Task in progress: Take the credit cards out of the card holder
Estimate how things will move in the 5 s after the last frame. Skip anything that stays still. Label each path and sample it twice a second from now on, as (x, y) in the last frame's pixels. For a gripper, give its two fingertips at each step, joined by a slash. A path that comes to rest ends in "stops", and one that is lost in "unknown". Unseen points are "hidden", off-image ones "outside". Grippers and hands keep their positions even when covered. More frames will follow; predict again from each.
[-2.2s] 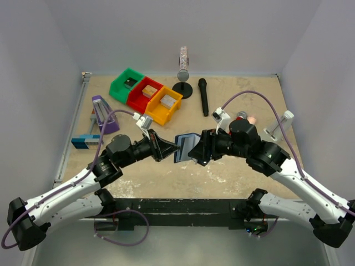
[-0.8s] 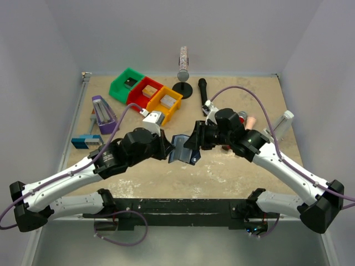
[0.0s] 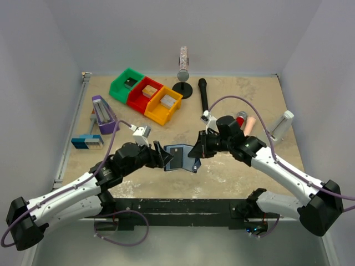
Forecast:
robot's left gripper: (161, 153)/(173, 155) (150, 153)/(163, 153) (164, 159)/(173, 159) (168, 162)/(176, 162) (168, 164)/(173, 164) (168, 164)/(172, 164) (167, 164)/(171, 164) (167, 164)/(171, 164) (167, 164)/(171, 164) (166, 164)/(171, 164) (163, 165)/(169, 164)
robot's right gripper: (189, 155)/(189, 155) (186, 157)/(186, 157) (184, 159)/(184, 159) (185, 161)/(185, 161) (186, 162)/(186, 162) (187, 161)/(194, 161) (191, 151)/(197, 150) (175, 160)/(177, 160) (184, 166)/(185, 166) (186, 165)/(187, 165) (188, 160)/(189, 160)

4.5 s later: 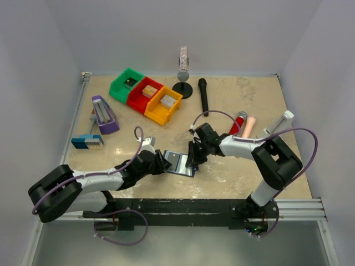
robot's left gripper: (166, 164)/(171, 164) (162, 165)/(169, 164) (163, 165)/(169, 164) (165, 162)/(171, 162) (165, 160)/(171, 159) (166, 155)/(173, 154) (171, 160)/(175, 159) (172, 160)/(175, 160) (171, 161)/(174, 160) (168, 162)/(173, 161) (169, 163)/(172, 163)
robot's right gripper: (186, 165)/(187, 165) (189, 160)/(189, 160) (190, 159)/(190, 159) (192, 163)/(192, 163) (191, 163)/(194, 164) (187, 152)/(192, 152) (181, 155)/(185, 156) (180, 157)/(184, 157) stops

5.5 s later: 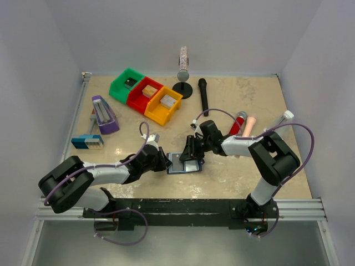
black credit card: (177, 162) (177, 162) (177, 162) (178, 162) (179, 162) (180, 162) (180, 162) (181, 163) (182, 162) (183, 162) (185, 161)

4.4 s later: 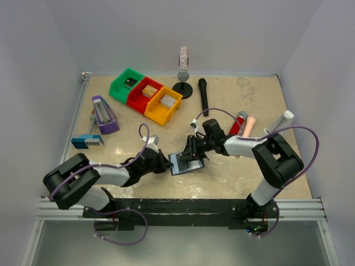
black credit card: (183, 162) (185, 161) (186, 160) (187, 159) (187, 158) (186, 166) (185, 174) (185, 180) (185, 181) (183, 179) (156, 155)
robot's left gripper: (172, 164)/(172, 164) (172, 164)/(172, 164) (172, 164)/(172, 164) (171, 164)/(171, 164) (168, 165)/(168, 165) (170, 166)/(175, 166) (164, 154)/(173, 158) (174, 166)/(177, 175) (178, 172)/(178, 176) (178, 176)/(178, 176) (152, 145)/(152, 145)
robot's right gripper: (180, 160)/(183, 160) (182, 158)/(185, 159) (184, 158)/(186, 158) (185, 158)/(186, 158) (189, 156)/(189, 156) (197, 153)/(197, 153) (189, 166)/(189, 166) (184, 178)/(184, 178) (184, 179)/(184, 179) (184, 181)/(184, 177) (192, 166)/(199, 156)

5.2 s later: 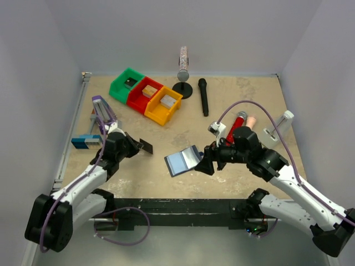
black credit card: (146, 146) (144, 133) (146, 134) (146, 134) stops
robot's left gripper: (142, 144)/(142, 144) (140, 131)/(140, 131) (139, 135)/(142, 133) (138, 134)/(141, 131) (136, 134)/(141, 130) (161, 148)/(167, 147) (157, 165)/(163, 165) (159, 164)/(165, 163) (162, 166)/(168, 165) (168, 161)/(174, 161) (168, 162)/(174, 161)
robot's right gripper: (195, 168)/(203, 159) (194, 169)/(203, 161) (194, 169)/(203, 162) (194, 169)/(202, 162) (193, 169)/(203, 162) (197, 157)/(211, 155) (198, 155)/(210, 155) (203, 153)/(203, 153) (206, 163)/(206, 163) (204, 162)/(204, 162) (201, 160)/(201, 160)

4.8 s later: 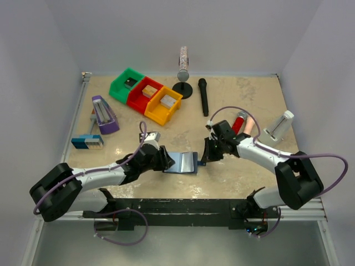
robot's left gripper: (168, 162)/(174, 161) (165, 162)/(172, 162) (165, 163)/(172, 162) (169, 163)/(176, 163) (173, 163)/(179, 163) (181, 159)/(187, 160) (175, 152)/(180, 152) (164, 155)/(170, 154) (165, 155)/(170, 154) (166, 159)/(170, 158) (165, 160)/(169, 159)
robot's right gripper: (202, 161)/(202, 161) (200, 160)/(200, 160) (199, 160)/(199, 160) (199, 160)/(199, 160) (199, 160)/(199, 160) (199, 161)/(199, 161) (199, 161)/(199, 161) (202, 162)/(208, 162) (198, 150)/(199, 150) (187, 157)/(187, 157) (189, 163)/(189, 163)

